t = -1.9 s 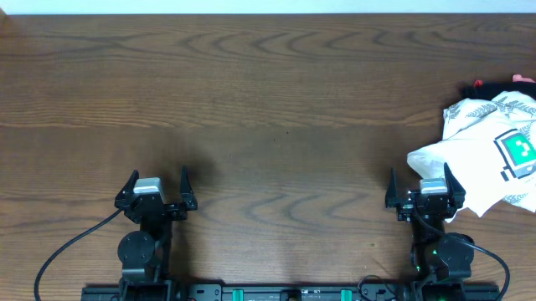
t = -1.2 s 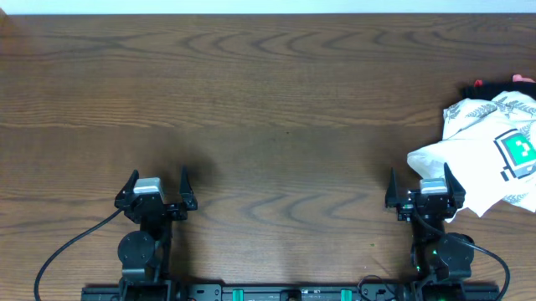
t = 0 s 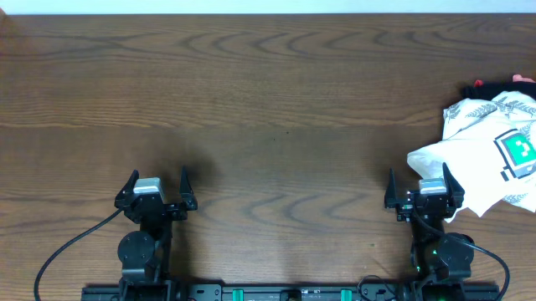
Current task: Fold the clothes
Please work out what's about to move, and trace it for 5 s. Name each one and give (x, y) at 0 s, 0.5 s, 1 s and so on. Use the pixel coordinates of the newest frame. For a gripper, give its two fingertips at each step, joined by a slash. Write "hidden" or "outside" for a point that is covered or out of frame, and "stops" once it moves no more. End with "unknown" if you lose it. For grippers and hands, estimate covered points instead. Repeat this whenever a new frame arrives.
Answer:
white T-shirt with green robot print: (483, 165) (483, 165) (483, 165) (483, 165) (483, 165) (483, 165) (483, 165) (483, 166) (482, 163) (462, 148) (448, 143)
robot's left gripper: (140, 172)/(184, 170) (141, 175)/(185, 171) (131, 145)/(178, 139) (134, 140)/(180, 135) (134, 135)/(181, 130) (135, 135)/(181, 130) stops
robot's right gripper: (391, 169)/(440, 164) (391, 171)/(439, 169) (415, 176)/(466, 183) (421, 161)/(471, 172) (451, 184)/(485, 217) (444, 189)/(467, 210) (451, 191)/(463, 202) (458, 196)/(465, 202) (459, 196)/(459, 196) (461, 111)/(461, 111) (452, 96)/(452, 96)

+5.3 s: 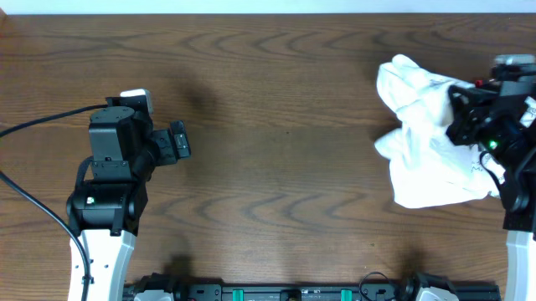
white T-shirt with green robot print: (440, 140) (371, 157) (329, 158) (303, 158) (303, 158) (303, 158) (303, 158) (303, 158) (304, 157) (305, 157) (291, 148)
robot's left gripper: (137, 130)/(182, 125) (136, 129)/(182, 124) (136, 127)/(182, 122) (136, 127)/(182, 122) (169, 141)/(208, 138) (216, 144)/(244, 142) (225, 150)/(246, 138) (233, 147)/(251, 131) (234, 138)/(244, 129) (236, 129)/(237, 129) (224, 79)/(225, 79)
robot's right gripper: (446, 89)/(446, 89) (365, 108)/(365, 108) (266, 107)/(267, 107) (362, 75)/(372, 76) (349, 123)/(367, 122) (354, 121)/(373, 120) (356, 123)/(374, 121) (356, 123)/(375, 122) (357, 125)/(375, 124) (357, 127)/(375, 126) (348, 136)/(362, 133)

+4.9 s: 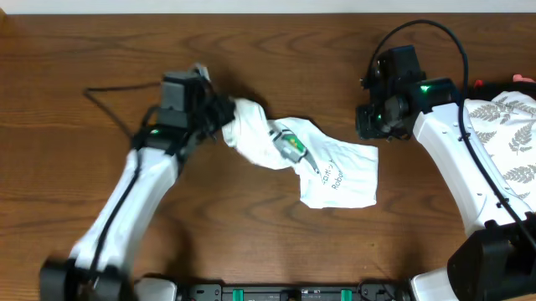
white T-shirt with green robot print: (302, 155) (245, 124) (235, 109) (224, 104) (224, 106) (291, 124) (389, 134) (406, 137) (374, 144) (341, 150) (333, 154)
robot's left gripper: (232, 100)/(232, 99) (200, 55)/(201, 55) (188, 28)/(189, 28) (177, 13)/(178, 13) (179, 13)/(180, 13) (168, 39)/(179, 39) (171, 38)/(183, 39) (202, 43)/(214, 44) (200, 56)/(211, 57) (196, 58)/(207, 58) (200, 64)/(214, 64)
robot's right gripper: (354, 130)/(371, 128) (309, 158)/(321, 149) (269, 141)/(284, 130) (218, 134)/(241, 113) (226, 121)/(226, 121) (332, 80)/(332, 80) (482, 33)/(482, 33) outside (455, 25)/(455, 25) (258, 57)/(259, 56) (304, 74)/(329, 74)

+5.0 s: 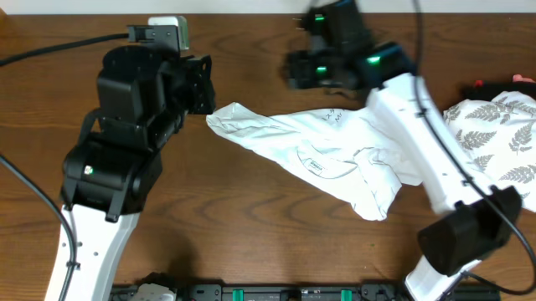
white T-shirt with green robot print: (333, 154) (333, 154) (333, 154) (333, 154) (333, 154) (327, 153) (280, 150) (258, 150) stops
robot's left gripper: (198, 63)/(211, 64) (240, 110)/(267, 104) (265, 133)/(287, 123) (262, 140)/(283, 130) (259, 148)/(280, 139) (265, 145)/(266, 145) (199, 111)/(200, 111) stops
robot's right gripper: (293, 72)/(318, 71) (387, 107)/(420, 110) (396, 110)/(429, 114) (397, 113)/(430, 116) (397, 115)/(430, 118) (397, 115)/(431, 119) (385, 137)/(418, 136) (303, 176)/(327, 166) (302, 177)/(327, 168) (303, 155)/(325, 148) (315, 154)/(315, 154)

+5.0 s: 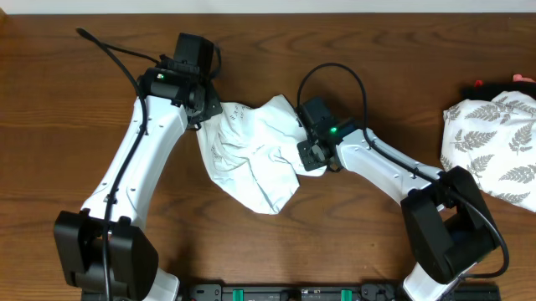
white T-shirt with green robot print: (258, 150) (281, 143) (293, 125) (297, 122) (301, 119) (304, 118) stops
robot's left gripper: (198, 110)/(199, 110) (198, 98)/(199, 98) (187, 85)/(188, 85) (180, 70)/(181, 70) (192, 74)/(231, 72) (202, 94)/(242, 94) stops
robot's right gripper: (316, 154)/(316, 154) (397, 102)/(397, 102) (436, 113)/(436, 113) (442, 127)/(442, 127) (410, 110)/(452, 125) (377, 145)/(409, 145) (364, 162)/(393, 157) (364, 152)/(387, 146) (364, 152)/(379, 149) (372, 154)/(377, 153) (374, 149)/(381, 149)

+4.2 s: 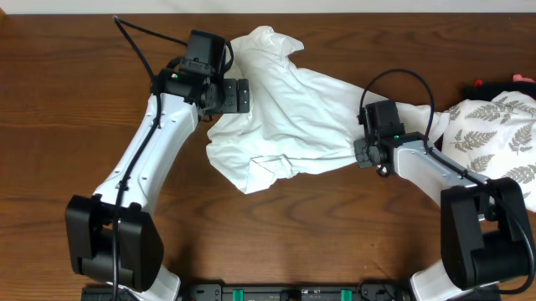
white T-shirt with green robot print: (306, 117) (306, 117) (306, 118) (307, 117) (308, 112) (310, 107) (309, 109) (308, 110) (308, 110) (308, 110) (298, 113)
robot's left gripper: (205, 98)/(244, 98) (205, 98)/(244, 98) (205, 98)/(244, 98) (205, 98)/(244, 98) (205, 98)/(244, 98) (204, 99)/(244, 99) (204, 102)/(244, 102) (208, 132)/(247, 132) (233, 155)/(252, 156) (235, 160)/(254, 162) (194, 172)/(213, 166)
robot's right gripper: (370, 151)/(372, 150) (373, 152)/(379, 151) (374, 150)/(381, 149) (374, 149)/(376, 149) (380, 155)/(380, 155) (422, 54)/(423, 54) (404, 83)/(443, 94) (391, 121)/(428, 127) (388, 130)/(424, 136) (388, 135)/(423, 140) (385, 139)/(419, 144)

